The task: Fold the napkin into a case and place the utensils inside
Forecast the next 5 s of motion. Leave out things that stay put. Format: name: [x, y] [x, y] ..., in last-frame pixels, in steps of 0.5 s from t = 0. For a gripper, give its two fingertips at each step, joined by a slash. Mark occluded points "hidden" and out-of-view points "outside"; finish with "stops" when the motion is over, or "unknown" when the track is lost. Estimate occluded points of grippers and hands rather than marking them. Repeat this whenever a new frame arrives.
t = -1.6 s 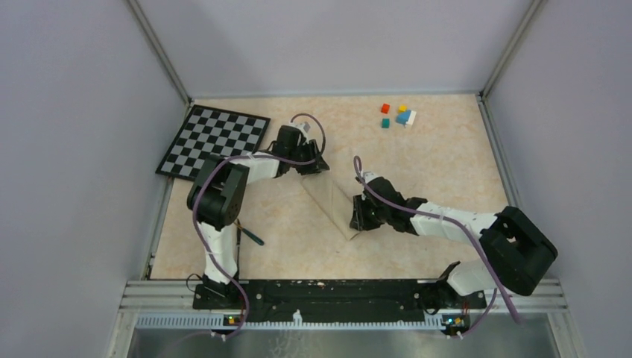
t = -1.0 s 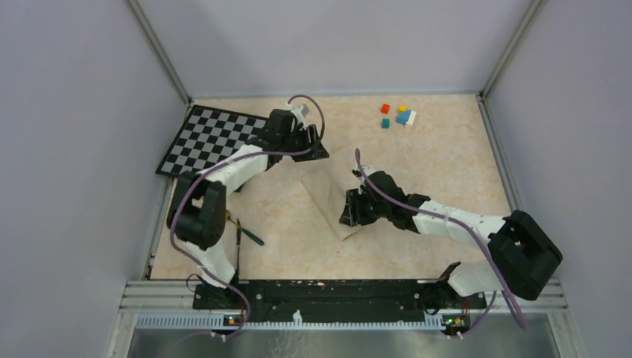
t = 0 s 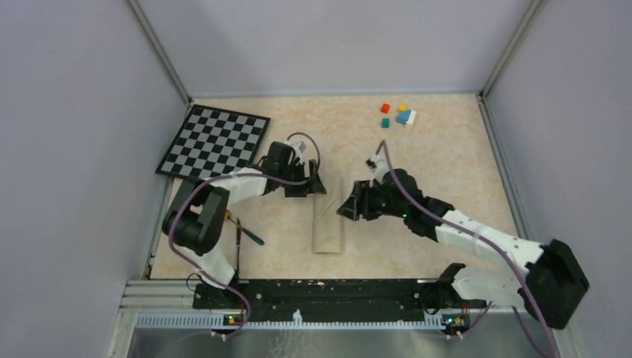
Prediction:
beige cloth napkin: [328, 216] [342, 226] [356, 236] [365, 242] [365, 242] [405, 245] [423, 247] [430, 248] stops
robot's left gripper: [307, 196]/[325, 193] [377, 208]/[392, 213] [390, 230]/[406, 238] [309, 229]/[329, 231] [312, 241]/[325, 238] [357, 249]/[364, 249] [390, 250]/[396, 250] [354, 244]/[377, 244] [229, 218]/[247, 198] [225, 222]/[233, 212] [231, 222]/[232, 221]
robot's right gripper: [337, 211]/[349, 209] [377, 195]/[391, 193] [395, 198]/[410, 196] [397, 200]/[412, 198] [393, 201]/[408, 199] [393, 200]/[407, 197] [395, 200]/[409, 197] [392, 199]/[406, 195] [382, 206]/[395, 200] stops

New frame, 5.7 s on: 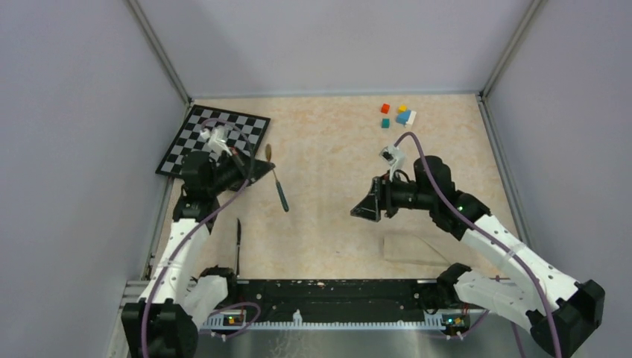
gold spoon with green handle: [276, 178] [314, 208] [314, 206] [317, 206] [345, 221] [374, 236] [404, 251] [410, 248] [413, 247] [417, 245] [419, 243]
robot's left gripper: [274, 165]/[274, 165] [315, 195]/[315, 195] [314, 192]/[314, 192] [317, 192]/[317, 192] [317, 187]/[320, 200] [329, 230]/[333, 230] [342, 238]/[345, 239] [338, 237]/[340, 240] [337, 237]/[339, 241] stops
robot's right gripper: [352, 211]/[362, 204] [323, 196]/[324, 190] [313, 202]/[314, 199] [312, 202]/[313, 200] [334, 199]/[334, 198] [394, 235]/[394, 235] [400, 252]/[400, 252] [403, 249]/[403, 248] [412, 247]/[412, 246] [419, 245]/[419, 245] [421, 245]/[421, 244]

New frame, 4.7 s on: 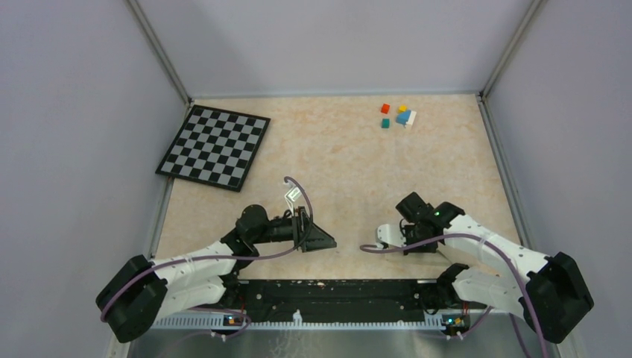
dark table knife: hidden hidden hidden [238, 247] [238, 247] [245, 248] [266, 249] [299, 243] stops
robot's left gripper: [335, 239]/[337, 243] [334, 241]/[336, 244] [329, 241]/[334, 245] [279, 222]/[304, 213] [220, 245]/[243, 228] [235, 252]/[253, 237] [257, 254]/[263, 248] [295, 240]/[296, 240] [264, 207]/[279, 190] [221, 175]/[246, 172] [207, 178]/[235, 176]
robot's right gripper: [423, 247]/[423, 246] [419, 243]/[419, 242] [416, 245]/[417, 230] [373, 219]/[385, 193] [371, 220]/[385, 196] [378, 219]/[393, 192] [376, 215]/[391, 189] [358, 204]/[378, 192] [344, 219]/[361, 208] [300, 234]/[312, 225] [298, 242]/[306, 235]

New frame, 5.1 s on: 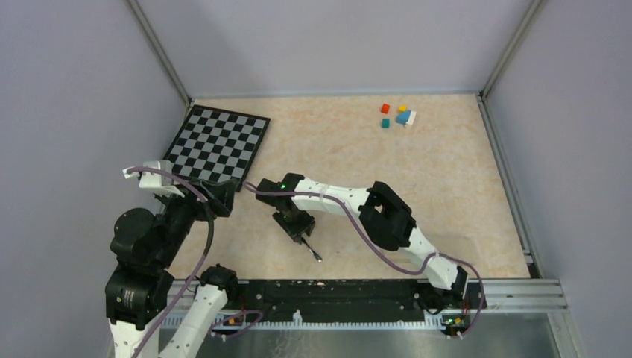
dark table knife: [301, 239] [307, 239] [314, 238] [340, 243] [373, 248] [390, 251] [399, 251] [405, 251] [410, 250] [419, 251] [422, 251]
robot's left gripper: [206, 179]/[235, 178] [205, 178]/[234, 178] [202, 178]/[232, 178] [204, 179]/[233, 179] [209, 180]/[238, 181] [216, 181]/[244, 184] [224, 186]/[250, 191] [227, 188]/[251, 195] stops
robot's right gripper: [301, 243]/[308, 236] [305, 239]/[306, 238] [312, 238]/[312, 237] [335, 239]/[335, 238] [373, 248]/[373, 247] [394, 250]/[394, 249] [402, 250]/[402, 249] [409, 253]/[409, 253] [414, 249]/[414, 248] [425, 250]/[425, 249] [427, 249]/[427, 249]

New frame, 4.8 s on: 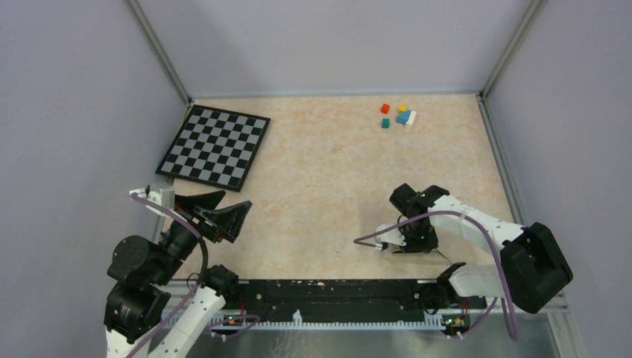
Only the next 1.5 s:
robot's left gripper: [226, 190]/[249, 199] [226, 190]/[249, 199] [226, 190]/[250, 199] [225, 153]/[252, 156]
robot's right gripper: [427, 249]/[427, 249] [428, 248]/[427, 244] [422, 245]/[420, 234] [418, 160]/[451, 142]

